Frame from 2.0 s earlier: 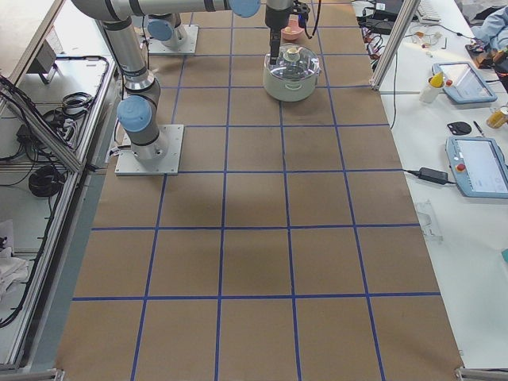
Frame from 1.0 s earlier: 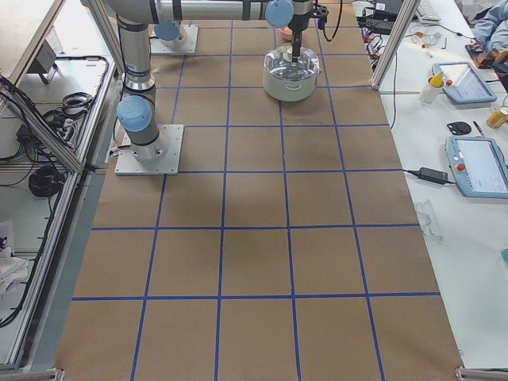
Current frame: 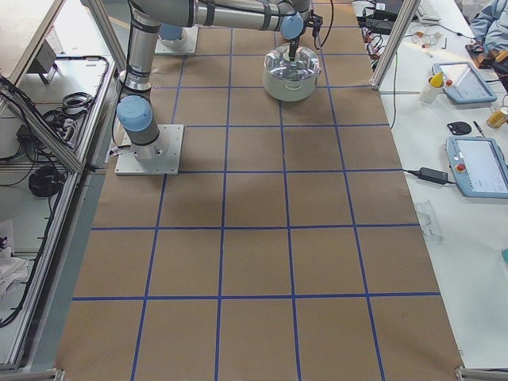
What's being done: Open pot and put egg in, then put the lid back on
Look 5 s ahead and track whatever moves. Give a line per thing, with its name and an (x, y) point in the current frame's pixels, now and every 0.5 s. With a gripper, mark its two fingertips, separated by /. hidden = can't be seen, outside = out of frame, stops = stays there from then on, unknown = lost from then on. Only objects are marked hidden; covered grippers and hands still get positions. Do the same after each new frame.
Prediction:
glass pot lid: (292, 62) (292, 62) (291, 61) (294, 71) (297, 88) (300, 101) (300, 105) (300, 109) stops
robot's left gripper: outside (289, 4)/(304, 6) (290, 12)/(302, 15) (289, 19)/(300, 21) (288, 22)/(298, 25) (286, 26)/(296, 29) (284, 28)/(294, 31) (284, 29)/(294, 33) (285, 31)/(293, 34) (285, 31)/(292, 33) (287, 23)/(294, 25)
robot's right gripper: (296, 45)/(292, 60) (294, 49)/(290, 61) (291, 52)/(289, 60) (293, 45)/(290, 53) (302, 63)/(301, 71) (301, 95)/(300, 105) stops

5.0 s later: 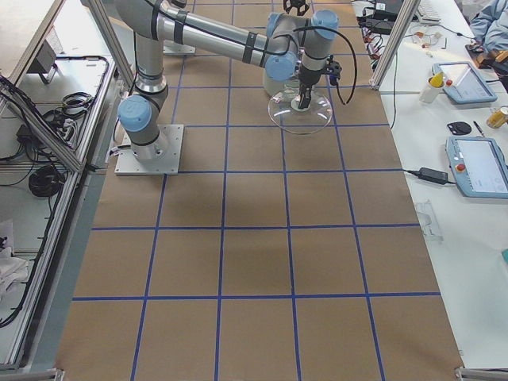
glass pot lid: (300, 111) (300, 111) (299, 111) (299, 111) (298, 111) (298, 111) (298, 108) (298, 104) (298, 87) (297, 69) (296, 64)
brown egg: hidden (293, 7) (293, 7) hidden hidden hidden hidden hidden hidden (305, 74) (305, 74)
robot's left gripper: (287, 23)/(294, 25) (286, 9)/(294, 11) (291, 11)/(299, 12) (293, 23)/(302, 24) (292, 39)/(302, 40) (291, 57)/(299, 59) (287, 55)/(304, 58) (290, 32)/(306, 36) (295, 4)/(306, 11) outside outside
robot's right gripper: (300, 99)/(301, 108) (300, 99)/(300, 108) (300, 99)/(300, 109) (299, 99)/(299, 109) (299, 99)/(299, 108) (299, 99)/(299, 108) (299, 98)/(299, 108) (299, 94)/(299, 103) (300, 72)/(298, 81) (301, 55)/(297, 63) (304, 46)/(299, 54)

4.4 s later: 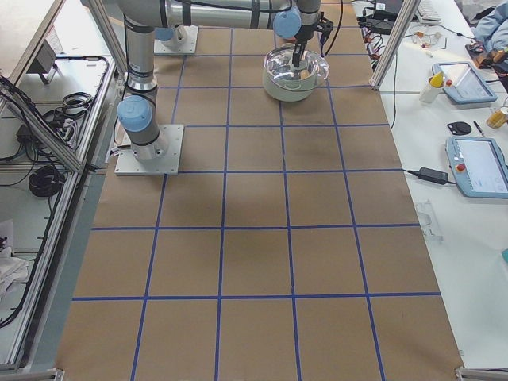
glass pot lid: (298, 70) (296, 66) (295, 61) stops
robot's right gripper: (299, 58)/(296, 66) (304, 48)/(299, 56) (301, 45)/(295, 52) (296, 48)/(291, 55) (295, 48)/(290, 55) (294, 50)/(288, 57) (294, 50)/(288, 58) (294, 51)/(288, 58) (296, 51)/(289, 61) (300, 46)/(294, 61) (289, 48)/(287, 64)

